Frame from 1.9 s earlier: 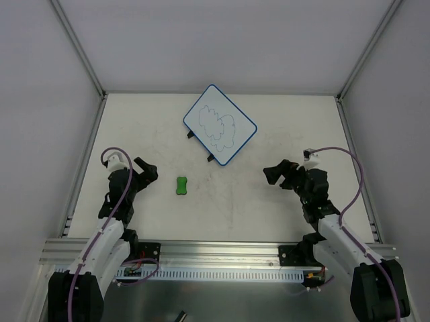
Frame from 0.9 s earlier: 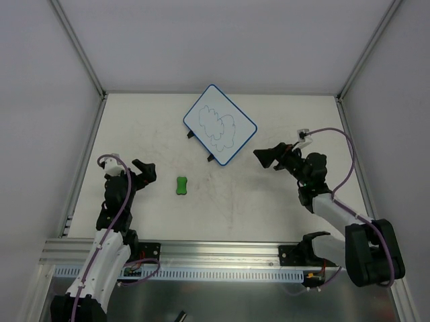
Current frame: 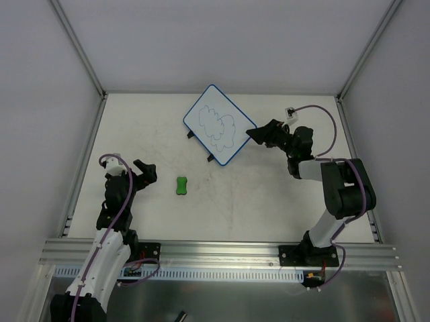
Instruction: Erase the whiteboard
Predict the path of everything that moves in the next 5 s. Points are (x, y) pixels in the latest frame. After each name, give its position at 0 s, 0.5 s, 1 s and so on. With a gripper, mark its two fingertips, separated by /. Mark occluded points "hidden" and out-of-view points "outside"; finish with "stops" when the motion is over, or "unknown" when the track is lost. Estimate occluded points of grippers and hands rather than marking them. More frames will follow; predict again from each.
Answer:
green eraser: (181, 186) (181, 186) (181, 186) (181, 186) (181, 186) (181, 186) (181, 186) (181, 186) (181, 186) (181, 183) (190, 150)
left gripper: (136, 161)/(156, 178) (137, 161)/(157, 179) (138, 161)/(157, 180) (139, 159)/(158, 177) (149, 147)/(167, 168) (179, 151)/(184, 177) (192, 178)/(170, 180) (192, 183)/(170, 182) (188, 184)/(173, 183) (187, 182)/(174, 181) (196, 149)/(184, 150)
right gripper: (247, 131)/(259, 144) (247, 131)/(258, 143) (247, 131)/(255, 139) (247, 131)/(250, 134) stops

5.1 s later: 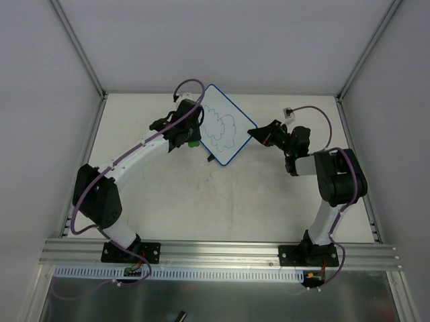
green eraser: (193, 138) (200, 103) (205, 103) (210, 103) (215, 103) (215, 105) (206, 109) (196, 114) (209, 113) (232, 114) (231, 115)
left gripper: (199, 138)/(187, 140) (205, 101)/(194, 104) (208, 101)/(198, 104) (214, 102)/(204, 104) (219, 103)/(209, 104) (219, 105)/(209, 107) (209, 107)/(200, 111) (198, 111)/(190, 115) (213, 112)/(204, 114) (235, 115)/(227, 115) (235, 116)/(226, 116)

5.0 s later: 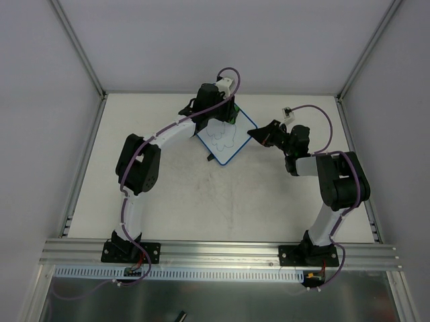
green eraser: (233, 115) (210, 115) (201, 117) (198, 122) (215, 125) (235, 126) (231, 125) (215, 121) (207, 123) (202, 128) (208, 134)
left gripper: (236, 116)/(228, 115) (213, 114)/(205, 117) (203, 114)/(195, 119) (201, 120)/(193, 125) (218, 124)/(209, 126) (237, 127)/(229, 127) (234, 125)/(226, 125) (218, 121)/(210, 123) (209, 122)/(201, 126) (204, 126)/(196, 132) (211, 131)/(203, 136)

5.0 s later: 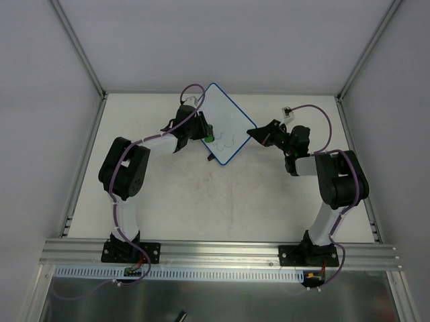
green eraser: (208, 134) (224, 134) (233, 137) (238, 139) (219, 139) (211, 140) (209, 141) (229, 145) (240, 151) (234, 142) (196, 152)
left gripper: (211, 131)/(203, 136) (227, 134)/(218, 136) (236, 138)/(228, 138) (241, 140)/(233, 140) (222, 139)/(214, 141) (214, 138)/(206, 143) (212, 139)/(204, 144) (233, 145)/(224, 146) (243, 152)/(235, 152) (237, 142)/(228, 143) (201, 152)/(190, 154)

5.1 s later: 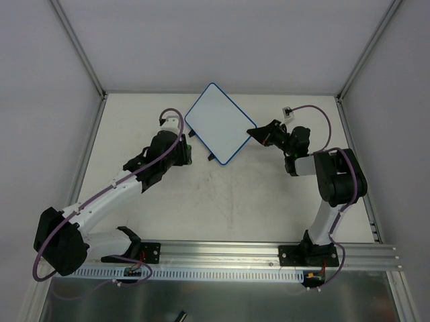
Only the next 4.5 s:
green eraser: (186, 155) (163, 178) (163, 187) stops
left gripper: (191, 155)/(180, 157) (168, 177)/(157, 180) (171, 183)/(155, 187) (171, 178)/(155, 187) (157, 163)/(168, 188) (156, 163)/(168, 188) (155, 162)/(169, 187) (156, 162)/(169, 186) (158, 163)/(170, 188) (156, 166)/(169, 190)
right gripper: (247, 131)/(249, 134) (247, 131)/(249, 134) (247, 131)/(249, 134) (246, 131)/(249, 134) (246, 131)/(251, 137) (244, 132)/(255, 143) (250, 133)/(263, 147) (266, 142)/(275, 158) (282, 165)/(288, 183) (283, 174)/(288, 189)

